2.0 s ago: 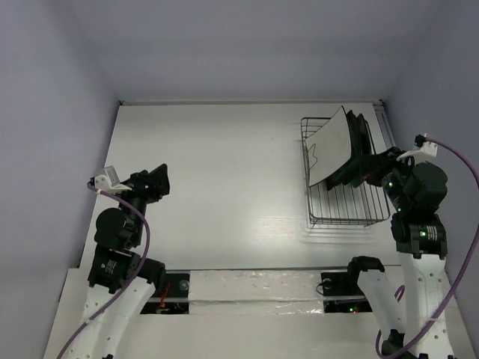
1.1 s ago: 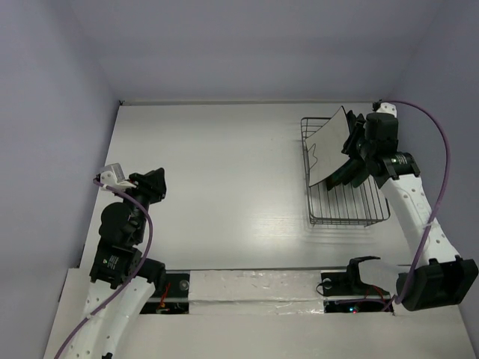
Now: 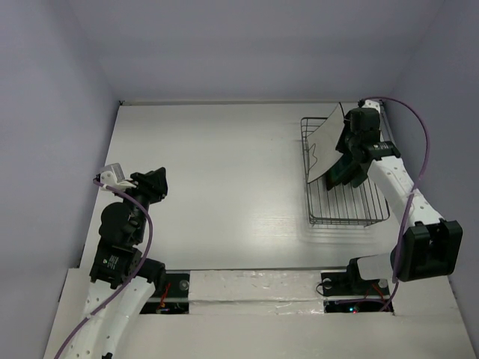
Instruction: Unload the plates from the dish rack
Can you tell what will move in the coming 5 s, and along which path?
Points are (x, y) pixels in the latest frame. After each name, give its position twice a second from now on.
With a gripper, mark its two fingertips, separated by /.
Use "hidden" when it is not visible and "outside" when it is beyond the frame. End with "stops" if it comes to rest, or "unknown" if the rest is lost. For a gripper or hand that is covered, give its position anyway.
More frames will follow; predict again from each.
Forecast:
white square plate: (326, 144) (338, 138) (270, 125) (206, 149) (194, 151) (195, 157) stops
right gripper: (336, 149)/(341, 151) (349, 145)/(353, 147) (293, 129)/(298, 133) (224, 149)/(228, 152) (210, 152)/(213, 155) (204, 158)/(222, 170) (220, 164)/(235, 171) (279, 163)/(290, 168) (341, 155)/(355, 162) (345, 157)/(356, 162) (346, 157)/(356, 162)

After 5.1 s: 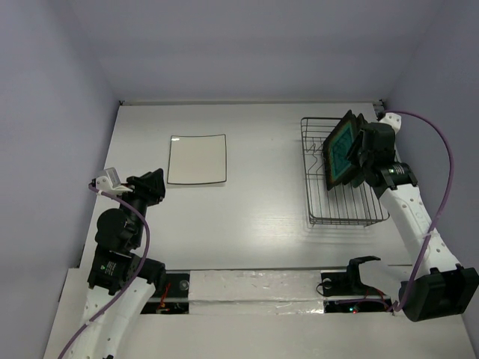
teal square plate with brown rim: (341, 150) (339, 149) (338, 149) (340, 150) (341, 150) (336, 149) (283, 147) (229, 146) (209, 149) (199, 150) (203, 152)
right gripper: (346, 157)/(356, 162) (344, 157)/(352, 160) (340, 152)/(348, 155) (339, 141)/(348, 144) (341, 140)/(346, 141) (339, 140)/(344, 141) (292, 139)/(296, 141) (244, 138)/(248, 141) (225, 142)/(228, 146) (213, 143)/(217, 147) (211, 141)/(227, 148)

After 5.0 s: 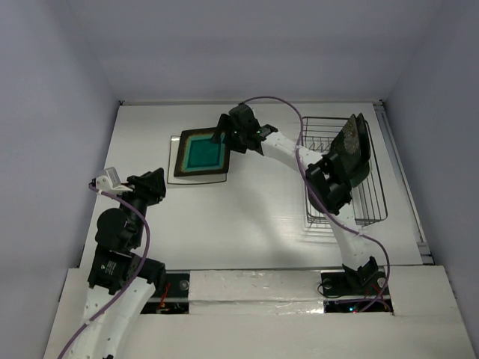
black floral square plate: (347, 149) (347, 149) (347, 149) (347, 149) (347, 149) (347, 149) (347, 149) (347, 149) (347, 146) (351, 126) (285, 116)
right gripper: (211, 141)/(227, 148) (216, 150)/(229, 153) (210, 150)/(227, 153) (216, 145)/(229, 148) (268, 140)/(275, 145) (352, 140)/(364, 147) (346, 140)/(357, 144) (346, 137)/(354, 139) (347, 136)/(351, 137) (350, 123)/(355, 124) (295, 121)/(299, 124)

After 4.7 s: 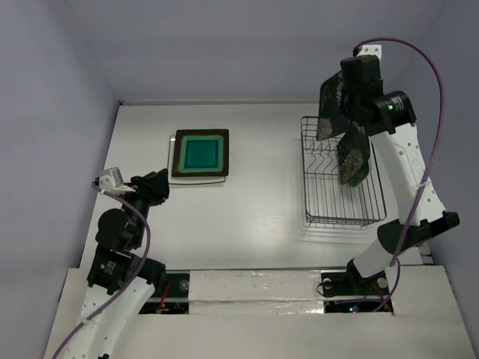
black floral square plate: (336, 102) (241, 128) (197, 144) (200, 149) (204, 153) stops
black floral square plate: (354, 149) (354, 149) (354, 149) (354, 149) (354, 149) (354, 149) (354, 149) (355, 149) (355, 147) (350, 127) (301, 104)
right gripper: (341, 109)/(345, 111) (255, 132)/(259, 135) (214, 147)/(219, 150) (214, 150)/(222, 154) (221, 146)/(231, 153) (299, 132)/(307, 140) (345, 129)/(357, 133) (349, 135)/(357, 138) (349, 137)/(354, 138) (343, 125)/(348, 127) (305, 115)/(310, 118)

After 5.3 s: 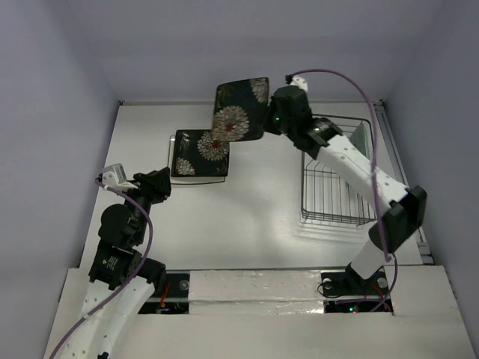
black floral square plate: (240, 110) (193, 145) (197, 149) (199, 151) stops
pale green divided plate: (358, 154) (358, 154) (358, 154) (358, 154) (358, 154) (358, 154) (358, 154) (357, 153) (359, 147) (363, 137) (311, 139)
right gripper: (258, 124)/(263, 128) (213, 154)/(218, 157) (216, 159)/(219, 162) (223, 150)/(227, 157) (240, 143)/(238, 152) (334, 133)/(346, 137) (344, 151)/(357, 153) (346, 155)/(356, 157) (351, 148)/(357, 150) (355, 138)/(360, 140) (317, 147)/(322, 149)

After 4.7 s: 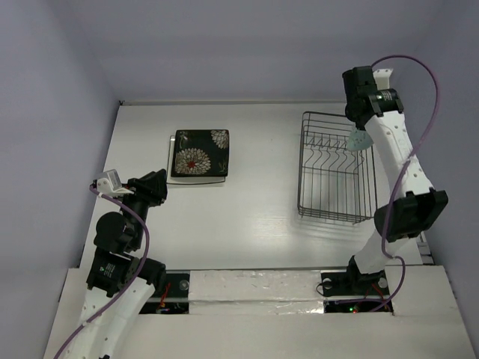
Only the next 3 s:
pale green divided plate: (362, 122) (278, 151) (247, 195) (243, 204) stops
left gripper: (163, 169)/(166, 171) (163, 169)/(166, 171) (163, 169)/(166, 171) (163, 169)/(166, 171) (163, 169)/(166, 171) (166, 169)/(169, 171) (162, 159)/(166, 161)
right gripper: (356, 127)/(362, 129) (292, 160)/(296, 163) (264, 201)/(268, 205) (258, 215)/(262, 218) (257, 217)/(264, 220) (279, 194)/(287, 204) (348, 159)/(351, 165)

